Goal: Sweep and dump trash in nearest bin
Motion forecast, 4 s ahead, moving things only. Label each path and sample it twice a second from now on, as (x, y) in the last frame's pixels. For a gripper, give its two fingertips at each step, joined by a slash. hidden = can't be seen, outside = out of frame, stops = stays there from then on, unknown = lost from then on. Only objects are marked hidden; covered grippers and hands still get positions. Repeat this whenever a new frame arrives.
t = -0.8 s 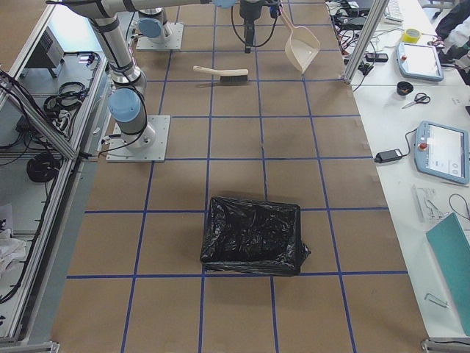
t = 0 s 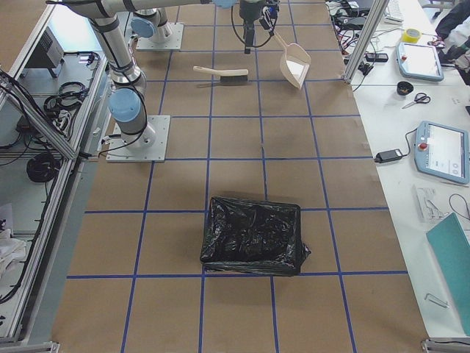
beige dustpan: (294, 63) (291, 67) (289, 70) (287, 72) (286, 74) stops
robot's left gripper: (273, 35)/(272, 37) (271, 39)/(271, 41) (266, 45)/(266, 48) (260, 49)/(261, 52) (252, 35)/(254, 43) (253, 9)/(250, 17) outside outside outside

